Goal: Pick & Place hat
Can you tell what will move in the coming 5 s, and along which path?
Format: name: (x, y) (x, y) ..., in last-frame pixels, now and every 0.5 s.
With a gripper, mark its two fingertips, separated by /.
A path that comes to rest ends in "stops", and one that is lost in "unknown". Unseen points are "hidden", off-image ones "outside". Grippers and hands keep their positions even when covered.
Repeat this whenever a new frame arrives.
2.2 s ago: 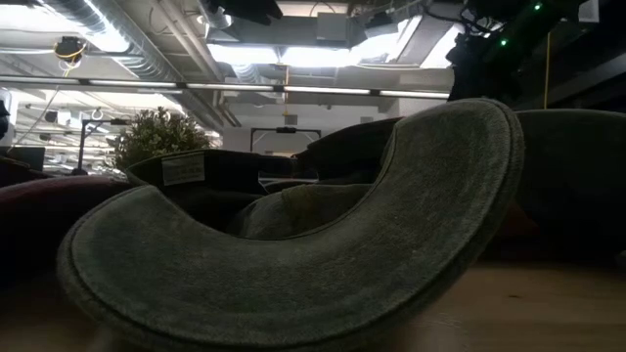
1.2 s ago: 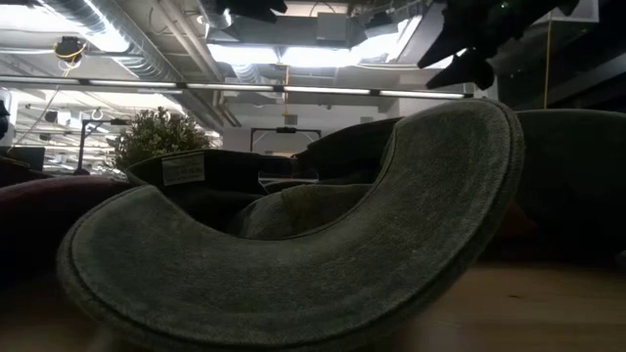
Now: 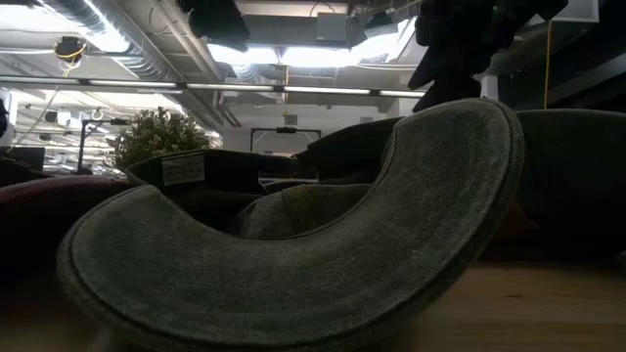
faded green baseball cap: (291, 225) (291, 225) (291, 225) (291, 225) (291, 225) (291, 225) (291, 225) (291, 225) (291, 225) (291, 225) (288, 200)
robot's left gripper: (244, 53)/(246, 41) (250, 88)/(251, 75) (253, 85)/(253, 71) (252, 96)/(252, 83) (244, 102)/(242, 89) (239, 111)/(239, 91) (221, 98)/(218, 79) (203, 91)/(192, 75) (176, 100)/(162, 84) (174, 98)/(156, 83) (173, 98)/(155, 83)
robot's right gripper: (413, 90)/(417, 114) (426, 99)/(430, 125) (448, 103)/(451, 131) (481, 105)/(482, 136) (471, 118)/(469, 150) (459, 136)/(456, 162) (412, 106)/(411, 130) (340, 99)/(345, 121) (326, 82)/(341, 118) (350, 142)/(366, 164) (349, 161)/(354, 164)

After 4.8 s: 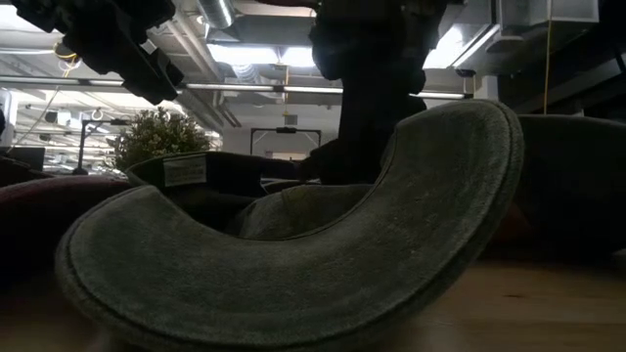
faded green baseball cap: (291, 226) (284, 161) (277, 95) (260, 84) (241, 86) (224, 98) (193, 57) (189, 28) (187, 5) (213, 5) (233, 5)
dark green baseball cap: (553, 187) (542, 187) (530, 188) (526, 189) stops
robot's left gripper: (174, 98)/(156, 83) (176, 87)/(158, 74) (231, 11)/outside (256, 24)/(263, 16) (257, 61)/(261, 58) (248, 55)/(249, 55) outside outside outside outside outside
robot's right gripper: (349, 154)/(363, 168) (329, 139)/(330, 139) (288, 46)/(288, 46) (261, 16)/(261, 16) (251, 3)/(252, 3) outside/(254, 6) outside/(253, 9) outside outside outside outside

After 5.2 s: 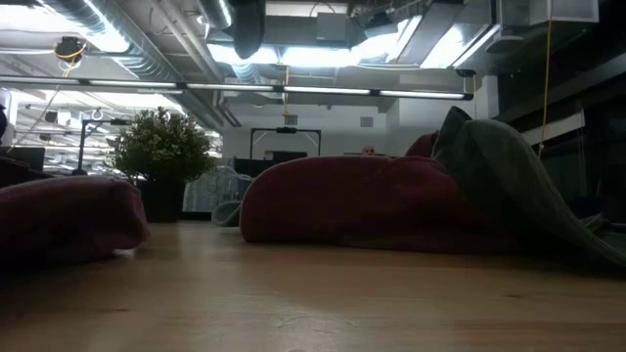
faded green baseball cap: (246, 5) (256, 2) (274, 16) (326, 52) (360, 96) (327, 93) (307, 87) (308, 84) (311, 77) (306, 68) (301, 59)
robot's left gripper: outside outside outside outside outside (294, 15)/(305, 4) (311, 31)/(321, 19) (312, 34)/(321, 23) (311, 42)/(319, 32) (318, 31)/(320, 25) (303, 21)/(303, 21)
robot's right gripper: outside outside outside outside/(352, 1) (367, 32)/(367, 35) (342, 39)/(343, 42) (324, 17)/(324, 22) (325, 8)/(324, 12) outside/(326, 3) (330, 1)/(329, 5) (351, 8)/(346, 27)

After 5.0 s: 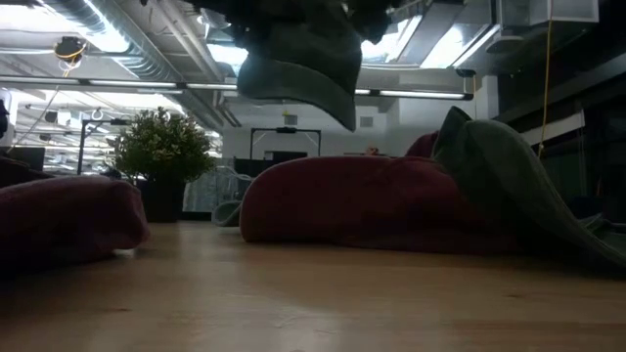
faded green baseball cap: (301, 59) (292, 56) (282, 53) (275, 49) (280, 42) (285, 35) (292, 28) (312, 23) (332, 19) (348, 15) (352, 19)
robot's left gripper: (303, 21)/(303, 21) (281, 20)/(281, 20) (278, 20)/(278, 20) (277, 24)/(278, 24) outside outside outside outside outside outside outside
robot's right gripper: (351, 8)/(346, 27) (329, 22)/(334, 40) (291, 15)/(296, 45) (292, 33)/(306, 51) (282, 16)/(295, 38) (280, 6)/(286, 21) (297, 29)/(297, 30) outside outside outside outside

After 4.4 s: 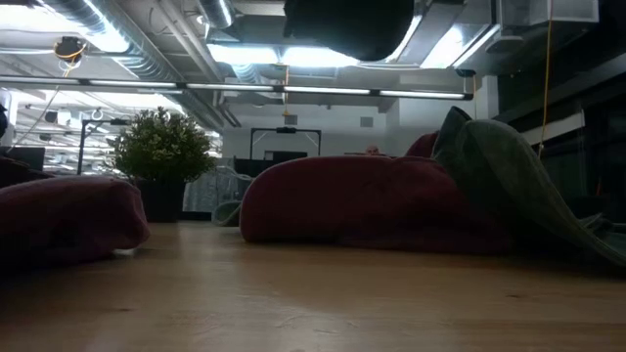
faded green baseball cap: (347, 15) (351, 18) (355, 22) (356, 25) (353, 28) (352, 29) (353, 28) (353, 27) (356, 25) (355, 27) (332, 53)
robot's left gripper: outside outside outside outside outside outside outside outside outside outside (287, 6)/(287, 6)
robot's right gripper: outside outside outside (332, 1)/(332, 3) (331, 7)/(331, 9) (331, 6)/(331, 8) (331, 6)/(331, 8) (332, 4)/(332, 6) outside/(333, 1) outside/(331, 2) (333, 12)/(330, 33)

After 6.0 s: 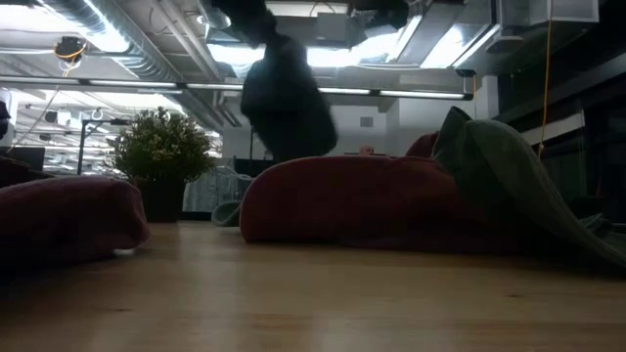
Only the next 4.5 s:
faded green baseball cap: (286, 106) (281, 126) (277, 145) (273, 163) (276, 170) (281, 172) (281, 169) stops
robot's left gripper: (282, 47)/(282, 47) (284, 93)/(284, 94) (275, 118)/(275, 118) (282, 121)/(283, 121) (289, 146)/(290, 147) (295, 143)/(296, 145) (286, 91)/(294, 100) (283, 29)/(294, 29) outside outside
robot's right gripper: outside/(357, 8) outside/(357, 13) outside/(357, 12) outside/(357, 12) outside/(357, 12) outside/(357, 14) outside/(356, 13) outside/(357, 5) outside/(380, 18) (359, 118)/(350, 123)

